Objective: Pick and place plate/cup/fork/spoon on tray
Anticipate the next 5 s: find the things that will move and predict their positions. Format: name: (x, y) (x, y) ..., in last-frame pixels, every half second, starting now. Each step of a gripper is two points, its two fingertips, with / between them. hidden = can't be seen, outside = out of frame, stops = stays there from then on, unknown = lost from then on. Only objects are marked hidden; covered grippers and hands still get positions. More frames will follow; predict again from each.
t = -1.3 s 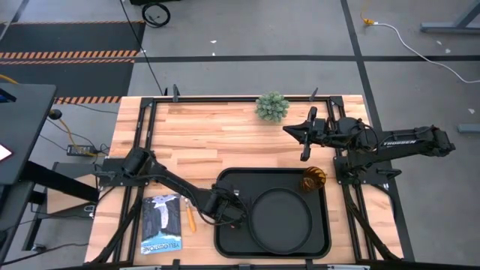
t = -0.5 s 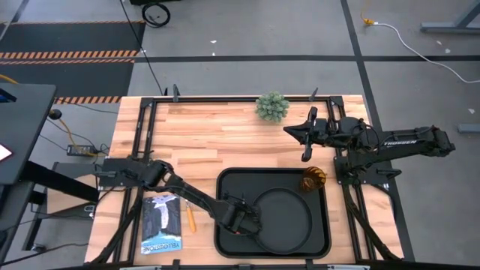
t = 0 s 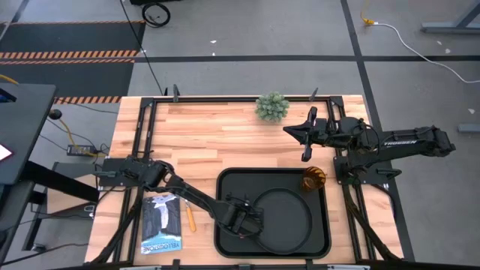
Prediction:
robot's left gripper: (245, 211)/(246, 211) (247, 212)/(248, 212) (244, 210)/(246, 210) (244, 210)/(246, 210) (241, 209)/(244, 209) (221, 207)/(224, 208) (197, 210)/(197, 210) (192, 205)/(195, 205) (187, 211)/(195, 210) stops

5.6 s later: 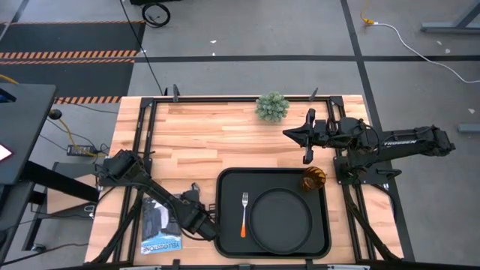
spoon with light orange handle: (194, 207) (200, 205) (218, 202) (229, 205) (231, 210) stops
robot's left gripper: (195, 212)/(198, 212) (200, 209)/(203, 209) (217, 206)/(220, 206) (229, 208)/(232, 209) (231, 214)/(234, 214) (229, 214)/(234, 215) (220, 212)/(227, 214) (217, 196)/(224, 200) (227, 174)/(229, 182) (235, 162)/(235, 169) (226, 166)/(226, 170)
robot's right gripper: (283, 133)/(283, 132) (283, 132)/(283, 132) (284, 132)/(284, 132) (283, 133)/(283, 133) (283, 133)/(283, 133) (283, 134)/(283, 134) (283, 138)/(283, 138) (280, 140)/(280, 139) (280, 140)/(280, 140) (300, 144)/(300, 144) (304, 146)/(304, 146)

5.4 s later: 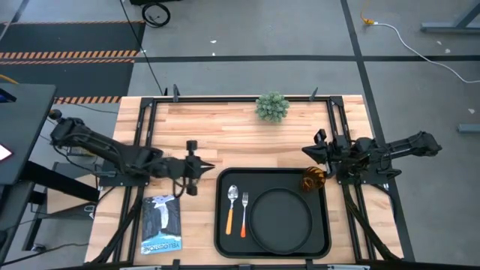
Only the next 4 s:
robot's left gripper: (216, 166)/(216, 167) (201, 162)/(201, 162) (186, 164)/(186, 164) (182, 168)/(182, 169) stops
robot's right gripper: (302, 149)/(302, 149) (299, 155)/(299, 155) (308, 150)/(308, 150) (308, 135)/(308, 134) stops

